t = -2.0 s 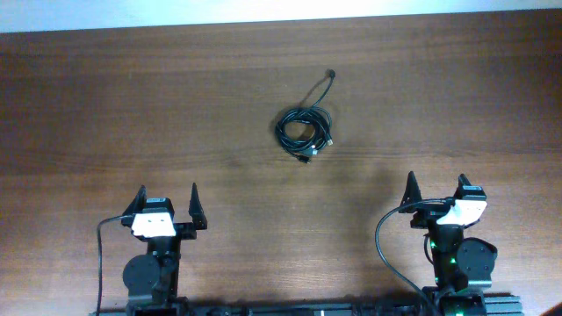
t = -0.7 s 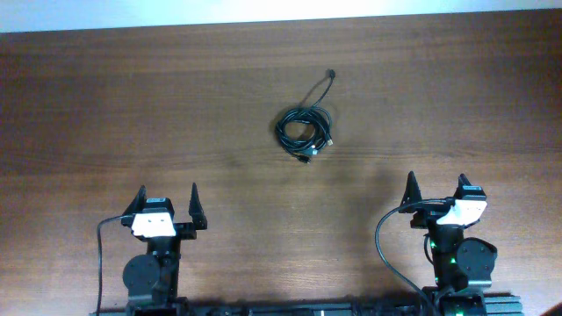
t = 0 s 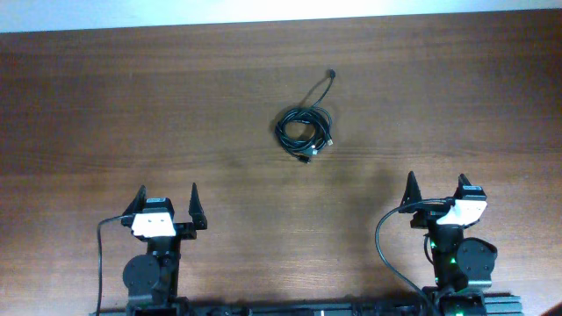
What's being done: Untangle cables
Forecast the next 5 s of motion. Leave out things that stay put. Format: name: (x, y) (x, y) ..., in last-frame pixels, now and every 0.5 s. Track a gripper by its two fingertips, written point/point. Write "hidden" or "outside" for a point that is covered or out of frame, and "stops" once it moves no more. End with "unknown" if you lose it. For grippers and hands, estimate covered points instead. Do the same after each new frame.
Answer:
robot's left gripper: (145, 188)/(193, 186) (145, 188)/(193, 186) (145, 188)/(193, 186) (145, 188)/(193, 186) (145, 188)/(193, 186) (145, 188)/(193, 186) (138, 181)/(189, 180) (139, 172)/(195, 180) (144, 142)/(200, 155) (157, 145)/(207, 158) (159, 148)/(209, 161)

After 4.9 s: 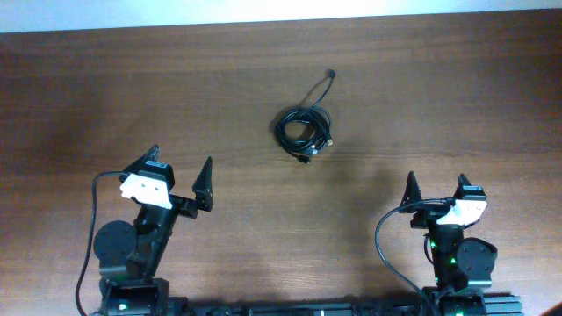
coiled black cable bundle: (306, 128) (306, 128) (306, 128) (306, 128) (306, 128) (306, 128) (306, 128) (306, 128) (303, 132) (287, 149) (270, 153)
robot's left gripper: (159, 148)/(209, 161) (157, 142)/(207, 155) (166, 127)/(212, 136) (194, 128)/(233, 147) (194, 128)/(228, 136) (238, 127)/(264, 126) (264, 118)/(296, 112) (265, 126)/(286, 122) (282, 128)/(290, 127) (256, 141)/(256, 141) (242, 156)/(242, 156)

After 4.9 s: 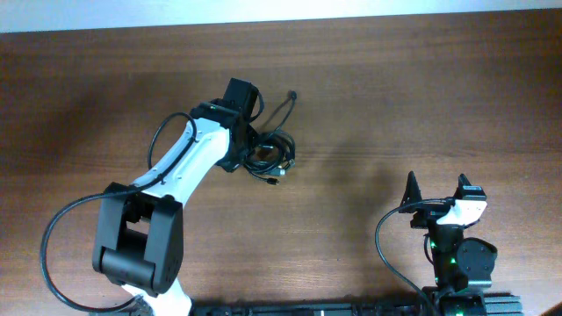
coiled black cable bundle: (270, 152) (269, 160) (271, 163) (273, 165) (273, 165) (271, 164) (272, 166) (267, 154) (248, 124) (245, 116) (262, 124)
robot's left gripper: (243, 153)/(244, 152) (246, 171)/(247, 170) (244, 185)/(268, 153) (244, 140)/(267, 147) (247, 141)/(262, 148) (249, 149)/(257, 152) (255, 159)/(255, 159) (252, 152)/(252, 152) (210, 121)/(210, 121) (217, 120)/(218, 120) (243, 135)/(243, 135)
robot's right gripper: (412, 173)/(457, 175) (412, 173)/(457, 175) (412, 173)/(457, 175) (412, 173)/(457, 175) (412, 173)/(457, 175) (412, 173)/(457, 175) (412, 173)/(457, 175) (412, 173)/(457, 175) (401, 175)/(442, 174) (378, 188)/(390, 185) (365, 146)/(380, 156)

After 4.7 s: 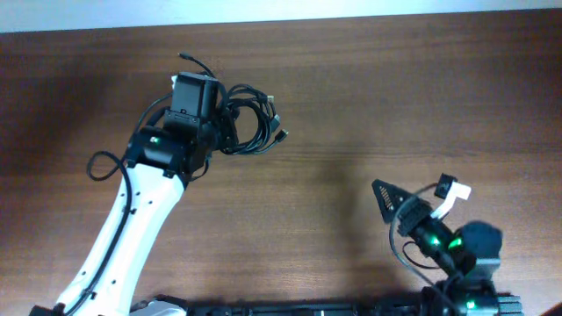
coiled black cable bundle: (249, 118) (271, 128) (294, 138) (301, 138) (299, 130) (280, 123) (264, 118) (275, 126) (283, 138) (290, 142) (288, 135)
robot's left gripper: (221, 125)/(222, 125) (255, 131)/(255, 131) (267, 139)/(268, 139) (286, 145)/(287, 145) (289, 139)/(290, 139) (236, 117)/(236, 117) (239, 117)/(240, 117) (251, 129)/(251, 129) (266, 143)/(267, 143) (280, 145)/(281, 145) (257, 131)/(258, 131)
robot's right gripper: (375, 181)/(389, 188) (330, 163)/(345, 173) (313, 149)/(321, 161) (324, 150)/(324, 151) (312, 133)/(313, 133) (307, 168)/(307, 168) (298, 160)/(308, 164) (277, 166)/(287, 174) (283, 147)/(292, 154) (291, 148)/(294, 151) (278, 161)/(278, 161)

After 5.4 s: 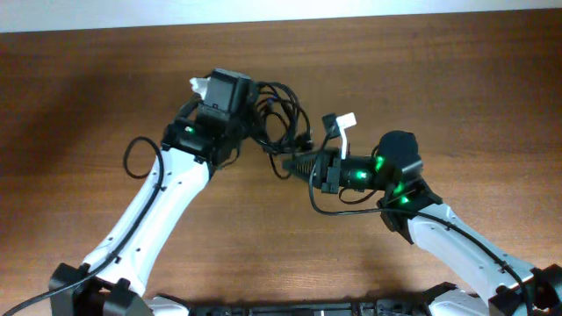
coiled black cable bundle: (278, 122) (268, 135) (269, 143) (286, 143) (283, 144) (275, 145) (281, 165) (288, 173) (294, 170) (282, 172) (280, 173)
robot's left gripper: (245, 116)/(245, 115) (234, 130)/(235, 130) (238, 133)/(239, 133) (261, 130)/(261, 130) (265, 138)/(265, 138) (249, 131)/(250, 131) (267, 148)/(268, 148) (285, 149)/(285, 149) (251, 132)/(264, 136) (219, 142)/(237, 146) (240, 160)/(257, 168)
robot's right gripper: (284, 167)/(284, 167) (298, 186)/(301, 187) (292, 166)/(302, 172) (297, 169)/(304, 179) (301, 173)/(301, 173) (293, 187)/(300, 192) (292, 177)/(314, 181) (299, 172)/(305, 171) (301, 168)/(302, 168) (286, 176)/(286, 176) (285, 172)/(285, 172)

